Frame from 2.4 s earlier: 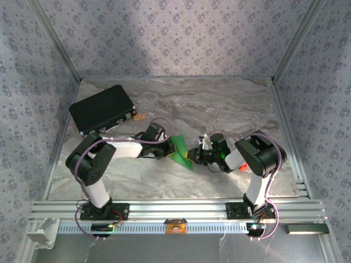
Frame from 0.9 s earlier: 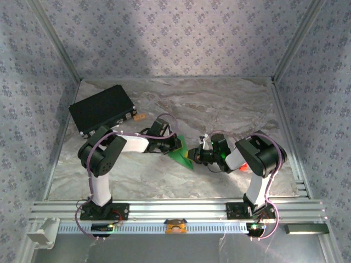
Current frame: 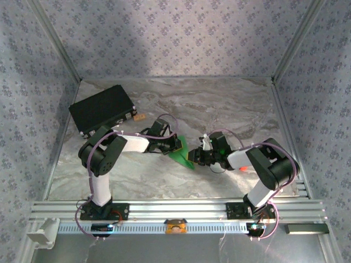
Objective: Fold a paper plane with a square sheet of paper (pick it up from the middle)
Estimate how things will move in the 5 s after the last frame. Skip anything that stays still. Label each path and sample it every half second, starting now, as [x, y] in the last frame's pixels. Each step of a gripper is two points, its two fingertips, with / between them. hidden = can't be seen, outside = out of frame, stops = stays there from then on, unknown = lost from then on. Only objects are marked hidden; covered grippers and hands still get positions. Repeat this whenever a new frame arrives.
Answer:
robot's right gripper: [186, 158]/[188, 159] [187, 160]/[189, 161] [189, 162]/[190, 163] [190, 164]/[190, 164] [191, 166]/[192, 166] [192, 168]/[193, 168] [192, 168]/[193, 168] [193, 168]/[193, 168] [194, 163]/[195, 163] [183, 158]/[183, 158] [184, 162]/[185, 162]

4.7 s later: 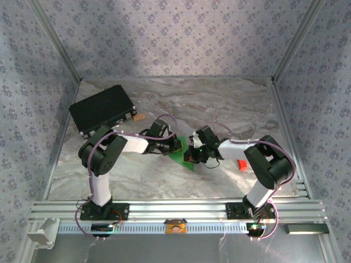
robot's left gripper: [182, 148]/[182, 148] [181, 148]/[181, 148] [181, 148]/[181, 148] [181, 148]/[181, 148] [181, 148]/[181, 148] [181, 148]/[181, 148] [180, 144]/[180, 144] [183, 152]/[183, 152] [178, 145]/[178, 145] [168, 136]/[168, 136] [173, 132]/[173, 132]
robot's right gripper: [183, 160]/[184, 160] [184, 162]/[185, 162] [191, 168]/[191, 168] [195, 171]/[196, 171] [183, 156]/[183, 156] [184, 159]/[184, 159] stops

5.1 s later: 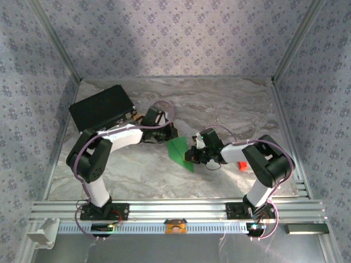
robot's left gripper: [177, 136]/[177, 136] [181, 149]/[181, 149] stops
robot's right gripper: [184, 159]/[185, 159] [186, 161]/[186, 161] [182, 156]/[182, 156] [188, 165]/[188, 165] [196, 174]/[196, 174] [201, 178]/[202, 178] [196, 174]/[200, 176] [194, 171]/[198, 174] [192, 165]/[195, 167] stops

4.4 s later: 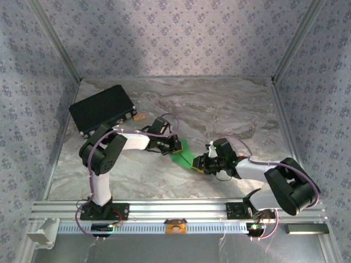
green folded paper: [183, 155] [183, 155] [186, 151] [193, 142] [198, 136] [194, 142] [189, 148] [186, 152] [186, 154] stops
robot's left gripper: [181, 149]/[181, 149] [181, 149]/[181, 149] [177, 145]/[181, 143] [159, 138]/[166, 136] [145, 136]/[153, 132] [143, 138]/[150, 133] [146, 138]/[153, 135] [156, 141]/[160, 138] [169, 139]/[171, 137] [183, 140]/[184, 139] [185, 143]/[186, 143]
robot's right gripper: [191, 165]/[194, 167] [191, 165]/[193, 166] [194, 166]/[194, 166] [205, 156]/[205, 156] [209, 153]/[210, 153] [188, 168]/[193, 164] [190, 159]/[193, 158] [188, 163]/[189, 163] [183, 163]/[184, 164] [188, 156]/[190, 158] [194, 156]/[197, 158]

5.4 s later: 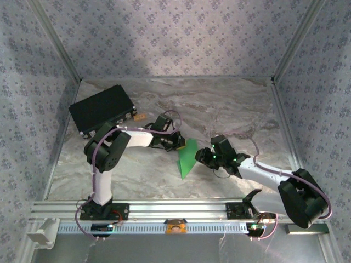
robot's right gripper: [196, 156]/[200, 159] [198, 157]/[202, 160] [195, 159]/[200, 163] [194, 157]/[199, 161] [194, 153]/[198, 157] [193, 154]/[197, 158] [194, 155]/[196, 156] [196, 157]/[196, 157] [194, 157]/[195, 157] [193, 152]/[194, 154] [194, 154]/[194, 154]

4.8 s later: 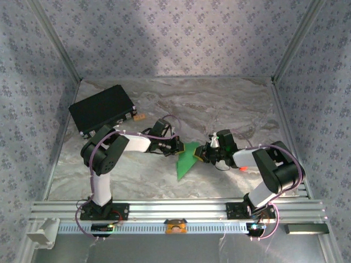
robot's left gripper: [184, 151]/[184, 151] [182, 146]/[186, 145] [184, 162]/[192, 166] [185, 164]/[192, 169] [183, 165]/[188, 169] [184, 165]/[186, 167] [185, 165]/[185, 166] [182, 167]/[182, 167] [184, 167]/[184, 167] [187, 166]/[187, 166] [188, 166]/[188, 166]
robot's right gripper: [193, 154]/[194, 155] [195, 152]/[195, 152] [197, 150]/[197, 150] [197, 151]/[197, 151] [197, 150]/[197, 150] [197, 150]/[198, 150] [197, 150]/[198, 150] [203, 146]/[206, 152] [209, 147]/[213, 152] [208, 146]/[213, 151] [201, 151]/[205, 153]

